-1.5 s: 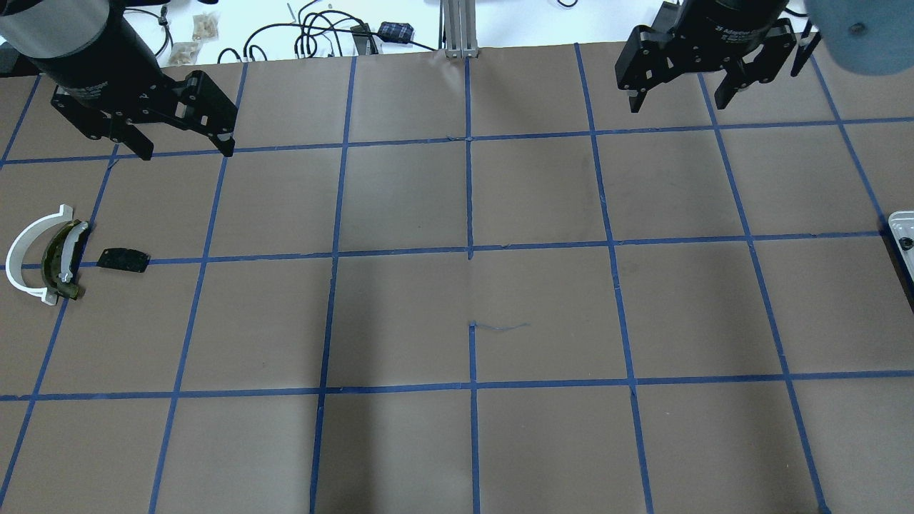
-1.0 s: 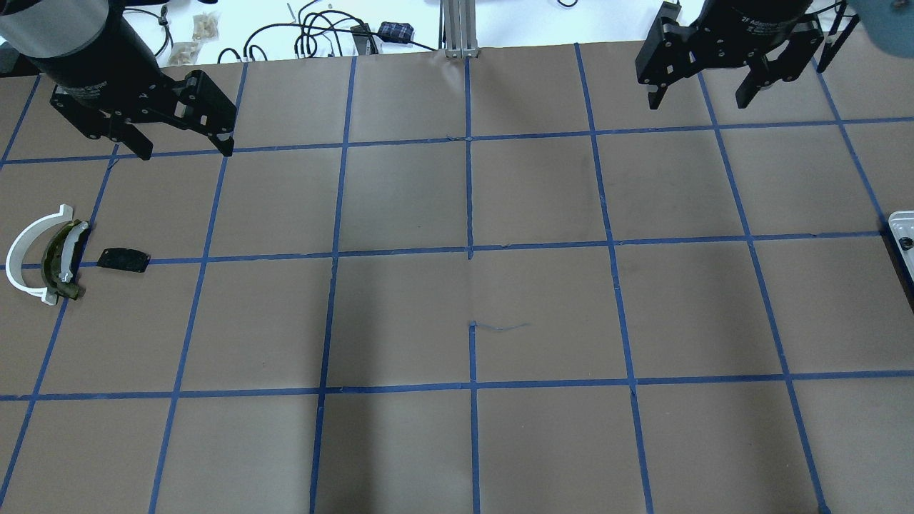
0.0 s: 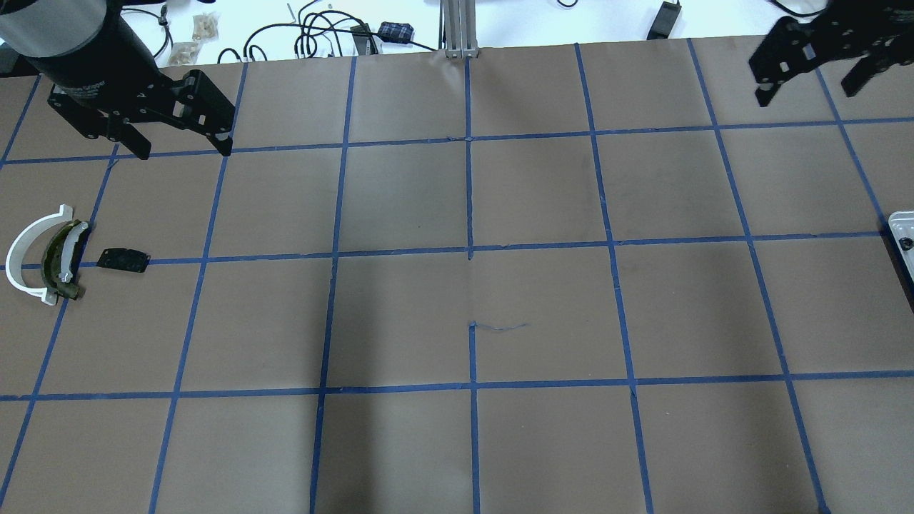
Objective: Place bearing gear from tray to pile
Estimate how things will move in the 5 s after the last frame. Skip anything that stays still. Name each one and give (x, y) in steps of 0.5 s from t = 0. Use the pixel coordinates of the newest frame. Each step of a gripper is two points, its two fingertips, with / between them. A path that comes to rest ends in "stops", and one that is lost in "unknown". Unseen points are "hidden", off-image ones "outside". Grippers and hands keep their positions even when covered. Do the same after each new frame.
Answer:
robot's right gripper: (759, 99)/(841, 87) outside outside outside outside outside outside outside outside outside (907, 148)/outside

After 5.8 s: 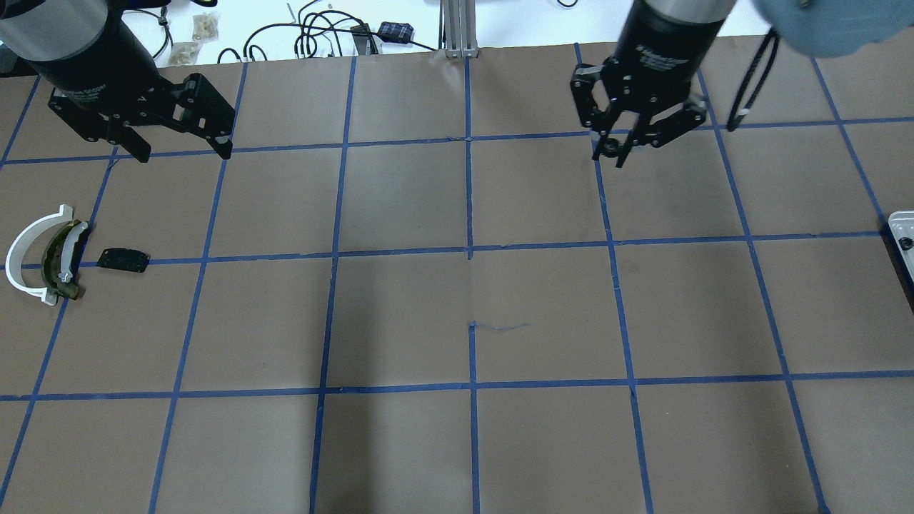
small black bearing gear: (610, 147) (528, 187) (450, 226) (433, 257) (429, 267) stops
robot's left gripper: (152, 156)/(227, 153) (152, 156)/(227, 153) (152, 156)/(227, 152) (152, 155)/(227, 152) (156, 157)/(230, 154) (275, 161)/(340, 146) (369, 197)/(425, 190) (407, 259)/(458, 253) (406, 264)/(456, 260) (407, 267)/(452, 264) (414, 269)/(434, 268)
robot's right gripper: (605, 159)/(624, 164) (477, 206)/(492, 210) (454, 238)/(469, 242) (447, 234)/(477, 242) (494, 193)/(556, 204) (672, 150)/(742, 148) (853, 165)/(911, 148) outside outside outside outside

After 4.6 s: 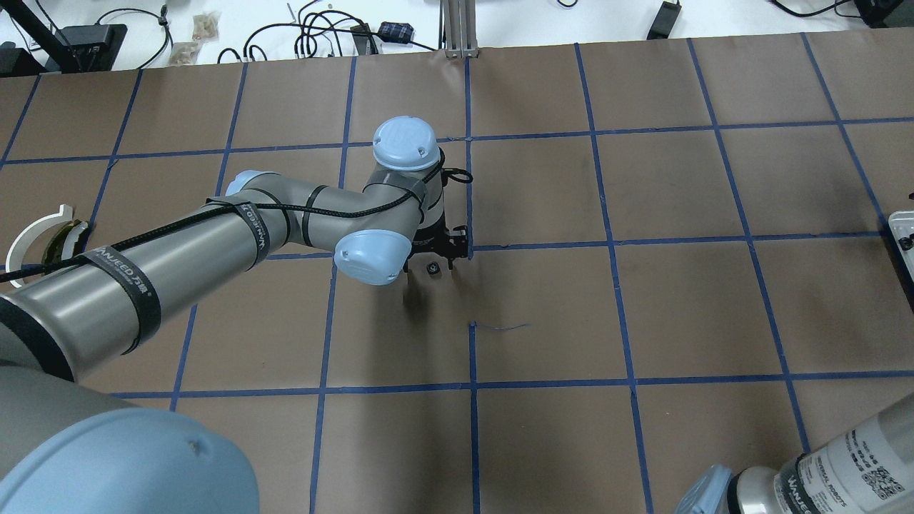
small black bearing gear: (433, 268) (429, 267) (378, 240) (214, 223) (100, 254) (98, 281) (100, 294) stops
small black bearing gear: (905, 243) (905, 243) (905, 243) (905, 243) (905, 243) (905, 243) hidden hidden (722, 165) (583, 184) (517, 200)
robot's left gripper: (406, 267)/(450, 264) (416, 268)/(433, 267) (377, 239)/(390, 240) (212, 222)/(225, 224) (95, 252)/(105, 256) (94, 277)/(105, 282) (80, 274)/(111, 285) (87, 219)/(134, 229) (171, 182)/(222, 180) (261, 182)/(313, 171) (280, 190)/(332, 177)
robot's right gripper: outside outside outside outside outside outside outside (874, 175)/(879, 163) (728, 166)/(739, 156) (583, 192)/(598, 186) (507, 212)/(522, 207)

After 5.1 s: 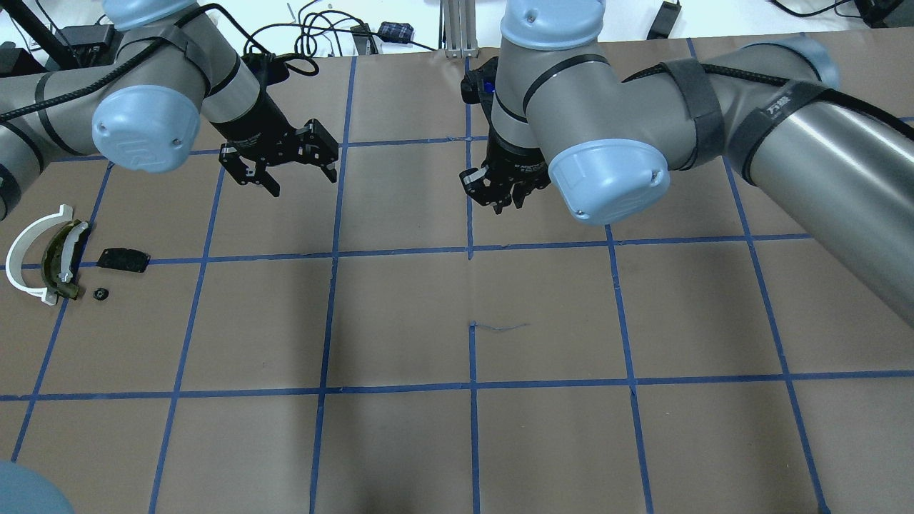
small black bearing gear: (504, 203) (492, 264) (487, 287) (487, 287) (487, 287) (487, 287) (487, 287) (477, 281) (449, 264) (285, 250) (192, 259)
robot's left gripper: (281, 192)/(333, 179) (283, 207)/(335, 194) (343, 228)/(396, 214) (420, 262)/(471, 252) (450, 296)/(499, 290) (457, 292)/(493, 288) (460, 292)/(496, 288) (473, 290)/(489, 288) (444, 269)/(457, 268) (285, 240)/(298, 241) (141, 263)/(153, 267)
robot's right gripper: (504, 213)/(519, 208) (482, 211)/(537, 194) (530, 163)/(590, 142) (642, 122)/(706, 102) (660, 163)/(722, 151) (652, 144)/(730, 137) (651, 149)/(731, 145) (648, 146)/(728, 145) stops

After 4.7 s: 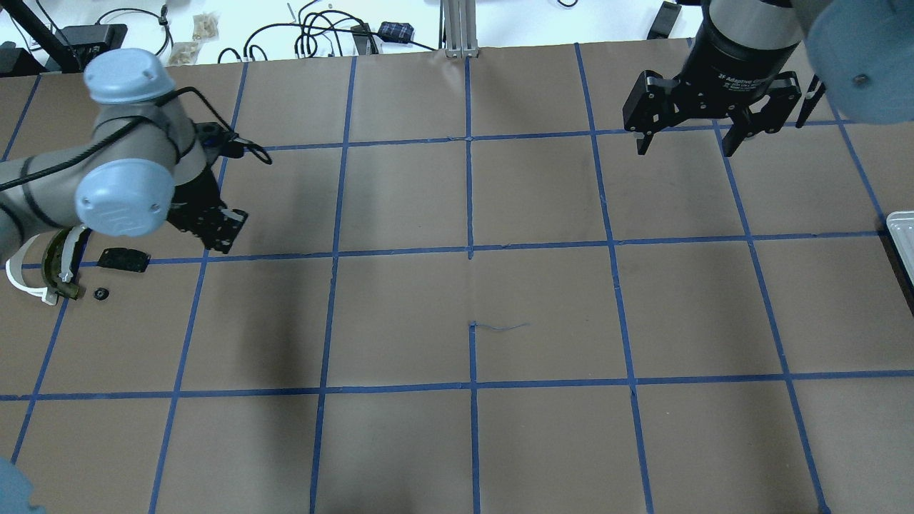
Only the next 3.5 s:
small black bearing gear: (220, 244) (173, 268) (129, 290) (116, 293) stops
robot's left gripper: (213, 246)/(227, 249) (123, 276)/(134, 280) (125, 290)/(135, 294) (110, 292)/(120, 296) (107, 290)/(117, 294) (88, 269)/(117, 280) (89, 234)/(140, 249) (132, 175)/(200, 178)

